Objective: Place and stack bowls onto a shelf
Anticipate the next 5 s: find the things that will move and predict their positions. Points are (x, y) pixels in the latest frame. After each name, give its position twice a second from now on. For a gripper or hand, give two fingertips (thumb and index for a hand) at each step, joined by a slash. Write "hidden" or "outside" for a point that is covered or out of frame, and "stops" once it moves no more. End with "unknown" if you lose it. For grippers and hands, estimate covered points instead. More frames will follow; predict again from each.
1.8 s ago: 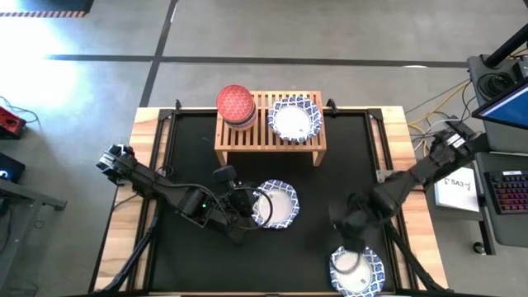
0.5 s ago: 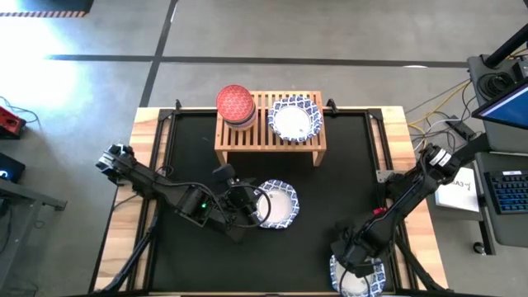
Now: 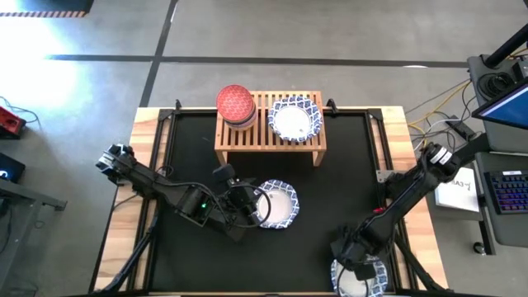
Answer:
blue patterned white plate: (359, 276) (322, 242) (298, 152) (295, 118) (297, 113) stops
left gripper: (254, 181)/(261, 195) (251, 183)/(258, 197) (249, 183)/(256, 197) (248, 182)/(255, 196) (248, 182)/(255, 196) (248, 182)/(255, 196) (248, 185)/(255, 199) (251, 191)/(258, 204) (254, 195)/(261, 207) stops
right gripper: (367, 267)/(370, 264) (338, 236)/(341, 232) (319, 150)/(320, 147) (313, 120)/(315, 117) (313, 114)/(315, 111) (314, 110)/(317, 108) (314, 110)/(320, 111) (313, 123)/(319, 120) (312, 137)/(316, 128) (312, 143)/(315, 133) (313, 148)/(314, 137)

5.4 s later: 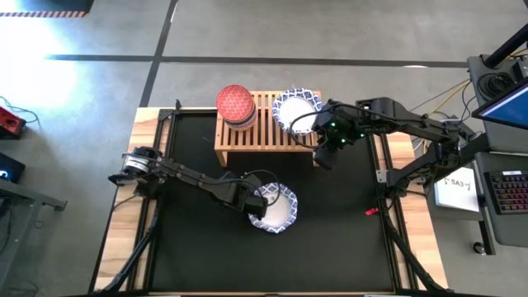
blue patterned white plate: (272, 208) (272, 208) (274, 207) (273, 215) (283, 192) (291, 191) (299, 190) (305, 189) (305, 188) (302, 180) (291, 154)
left gripper: (252, 199)/(261, 205) (252, 201)/(264, 203) (254, 206)/(266, 204) (262, 213)/(266, 211) (271, 197)/(275, 200) (277, 194)/(279, 197) (282, 191)/(284, 194) (286, 188)/(288, 193) (285, 181)/(293, 197) (281, 183)/(293, 196) (277, 191)/(288, 204)
right gripper: (313, 148)/(314, 137) (313, 148)/(314, 137) (313, 148)/(314, 137) (311, 150)/(312, 139) (309, 170)/(306, 158) (310, 176)/(309, 163) (312, 182)/(311, 169) (313, 186)/(314, 175) (313, 183)/(315, 180) (313, 176)/(315, 173) (307, 151)/(309, 148)

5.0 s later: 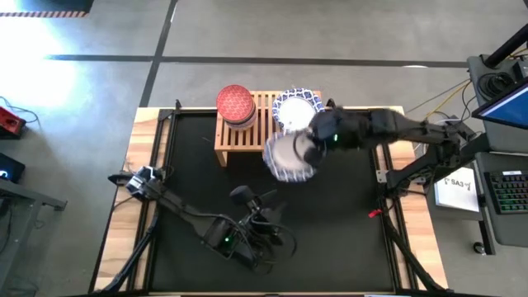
blue patterned white plate: (291, 154) (302, 96) (299, 100) (297, 101) (297, 105) (296, 109) stops
left gripper: (277, 191)/(288, 204) (274, 191)/(280, 206) (271, 195)/(276, 210) (269, 193)/(274, 208) (268, 192)/(274, 207) (267, 192)/(273, 206) (252, 184)/(259, 197) (229, 171)/(236, 183) (235, 180)/(241, 193) stops
right gripper: (307, 151)/(309, 148) (318, 97)/(320, 94) (315, 97)/(318, 94) (315, 96)/(318, 93) (315, 97)/(319, 97) (314, 100)/(321, 103) (319, 106)/(324, 105) (327, 115)/(328, 104) (334, 138)/(338, 129) (338, 143)/(342, 135) (335, 145)/(339, 138)
human hand: outside outside outside (449, 35)/(447, 40) (370, 25)/(370, 30) (271, 13)/(273, 17) outside outside outside outside outside

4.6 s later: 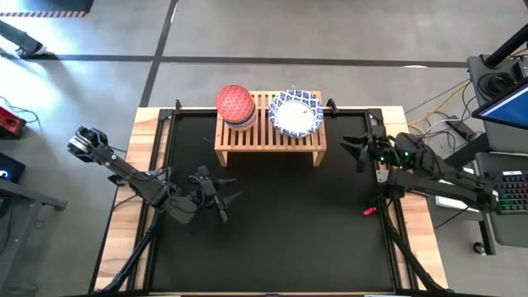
left gripper: (237, 180)/(242, 192) (238, 178)/(243, 191) (240, 182)/(245, 196) (243, 181)/(248, 194) (225, 165)/(232, 177) (217, 155)/(222, 168) (210, 144)/(213, 158) (194, 124)/(203, 138) (176, 108)/(189, 121) (173, 107)/(186, 119) (174, 110)/(185, 120)
right gripper: (339, 144)/(342, 136) (334, 146)/(338, 139) (332, 148)/(335, 142) stops

